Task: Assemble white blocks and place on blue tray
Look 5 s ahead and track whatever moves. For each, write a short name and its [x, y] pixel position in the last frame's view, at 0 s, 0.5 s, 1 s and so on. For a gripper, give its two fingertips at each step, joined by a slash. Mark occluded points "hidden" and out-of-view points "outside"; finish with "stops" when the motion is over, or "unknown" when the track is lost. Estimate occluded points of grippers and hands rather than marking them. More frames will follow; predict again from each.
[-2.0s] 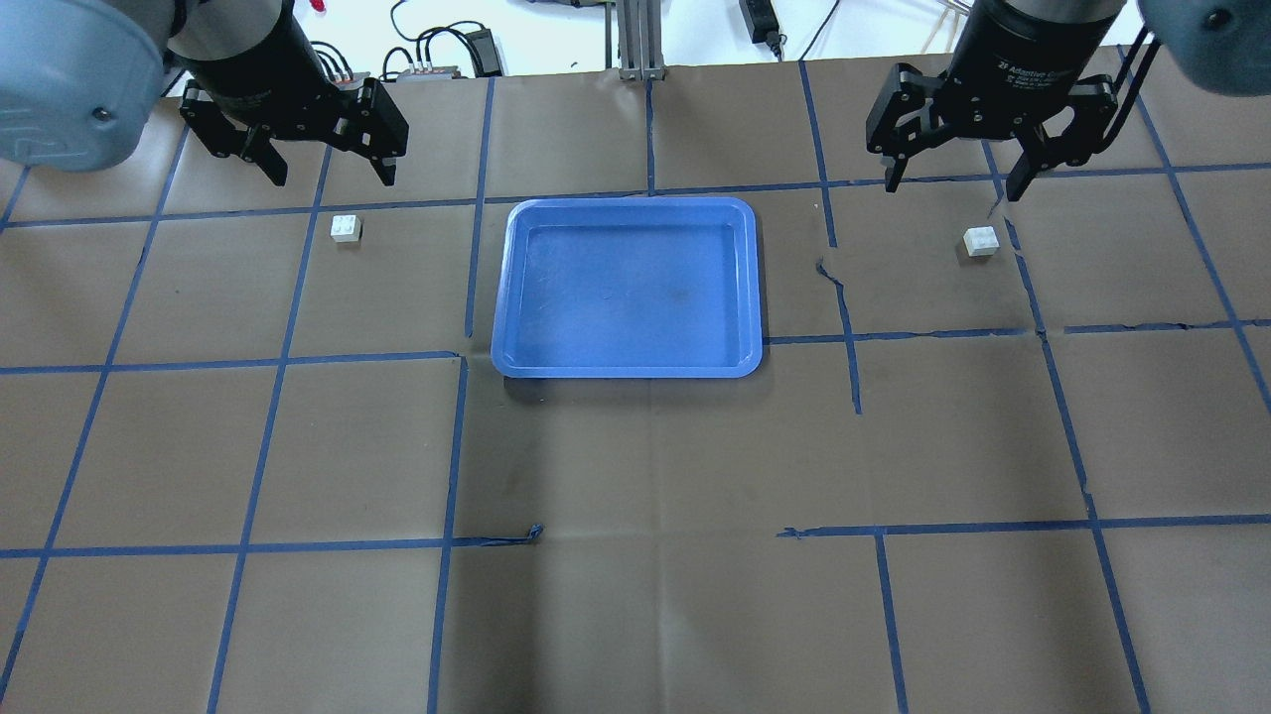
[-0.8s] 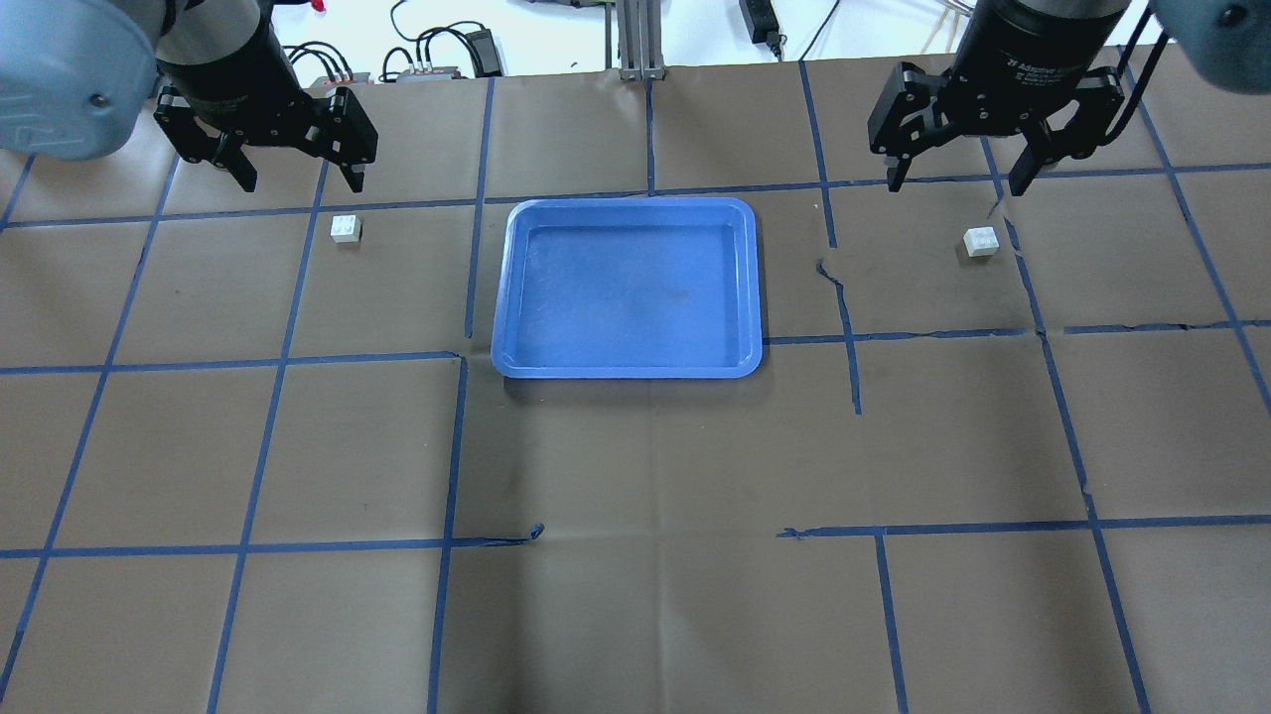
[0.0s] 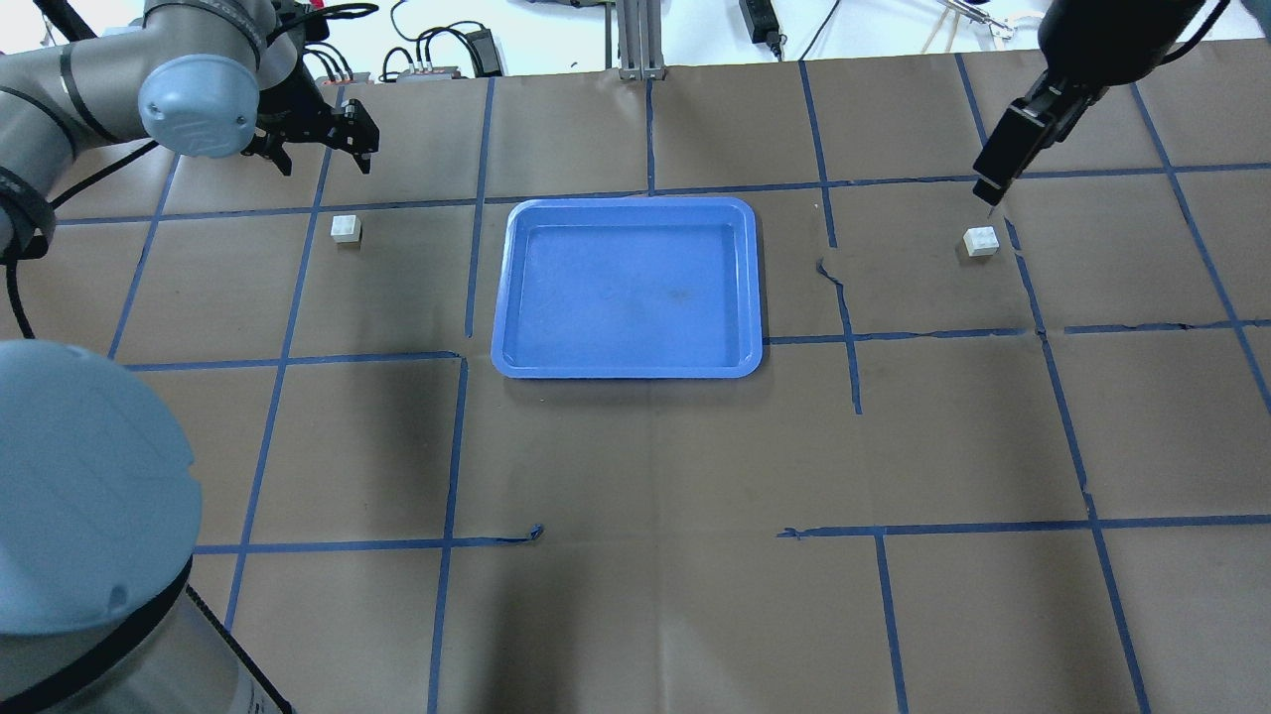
white block: [346, 230] [346, 230] [346, 230] [346, 230] [346, 230] [378, 228] [430, 226] [482, 223] [556, 236] [587, 269] [599, 287]
white block: [979, 242] [979, 242] [979, 242] [979, 242] [979, 242] [979, 242] [979, 242] [979, 242] [979, 242] [979, 230] [980, 213]
robot's left gripper: [285, 168]/[358, 165] [300, 167]/[366, 166] [300, 200]/[361, 199] [311, 227]/[368, 230] [318, 227]/[362, 229] [329, 221]/[351, 223] [349, 194]/[368, 203] [453, 207]/[468, 223] [554, 229]/[563, 250] [587, 262]/[593, 284] [600, 272]/[605, 294]
robot's right gripper: [987, 196]/[1048, 139] [1124, 200]/[1117, 127] [1168, 200]/[1133, 131] [1083, 208]/[1058, 145] [1012, 236]/[995, 180] [995, 253]/[979, 199] [1001, 255]/[985, 201] [997, 258]/[982, 209] [994, 256]/[982, 217] [991, 243]/[985, 222] [999, 216]/[993, 194]

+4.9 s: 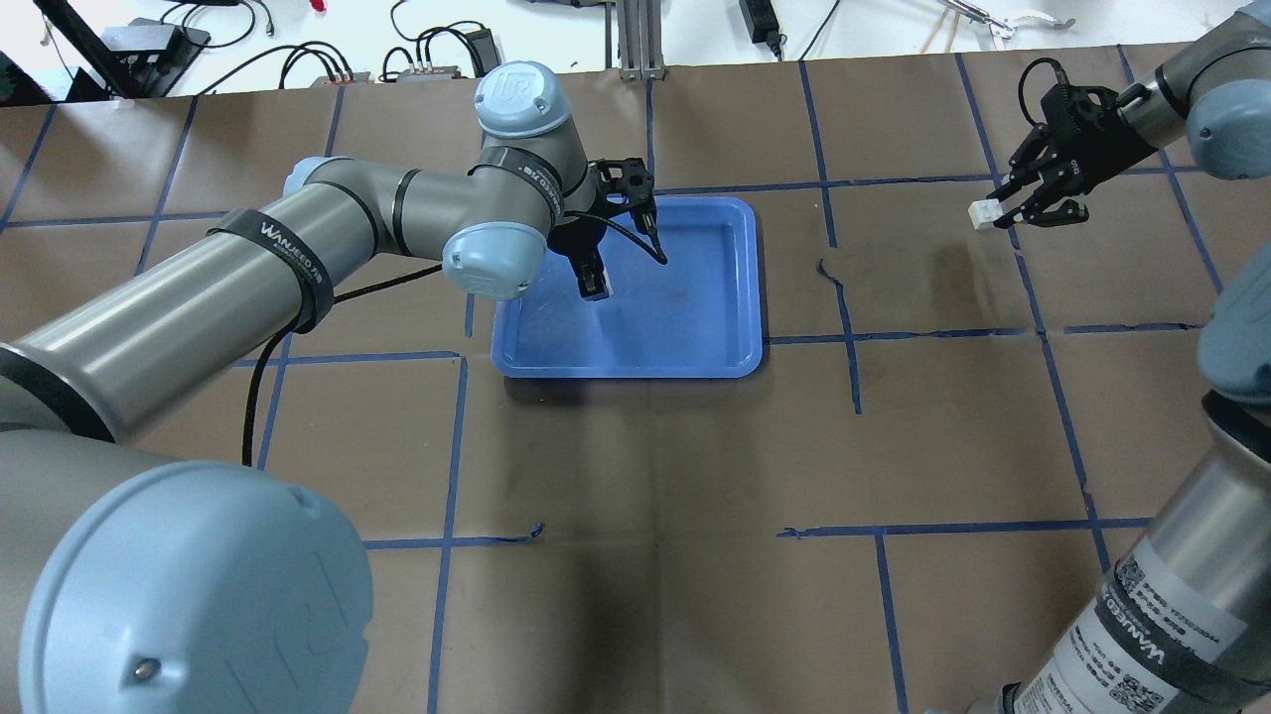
white block: [598, 286] [605, 292] [611, 299] stops
white block: [985, 214] [963, 208] [941, 202] [924, 203] [894, 206] [822, 216] [730, 231] [689, 261] [652, 291] [644, 301] [641, 301]
robot's left gripper: [596, 273]/[601, 294] [609, 264]/[615, 286] [612, 283]/[617, 305] [609, 274]/[618, 310] [594, 237]/[610, 297] [511, 191]/[537, 259] [392, 166]/[454, 224] [309, 160]/[401, 196] [262, 165]/[370, 173] [270, 224]/[377, 222] [298, 231]/[402, 220]
robot's right gripper: [997, 224]/[991, 203] [994, 198]/[988, 176] [951, 208]/[946, 186] [939, 215]/[934, 193] [908, 219]/[903, 197] [837, 222]/[834, 201] [737, 244]/[736, 221] [679, 279]/[680, 256] [657, 304]/[658, 281] [650, 316]/[651, 293] [648, 315]/[650, 292]

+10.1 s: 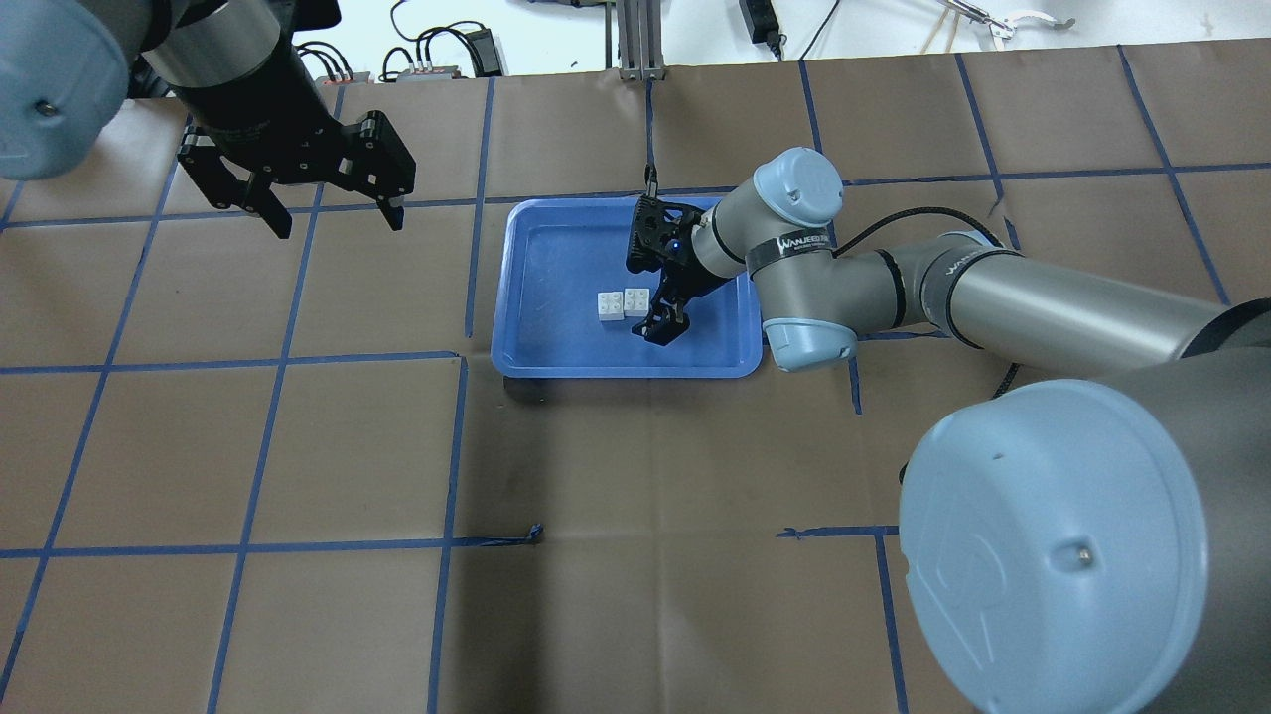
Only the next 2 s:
robot's right gripper: [637, 330]/[646, 273] [641, 324]/[653, 266] [670, 316]/[684, 258] [741, 279]/[766, 224] [816, 239]/[877, 198]

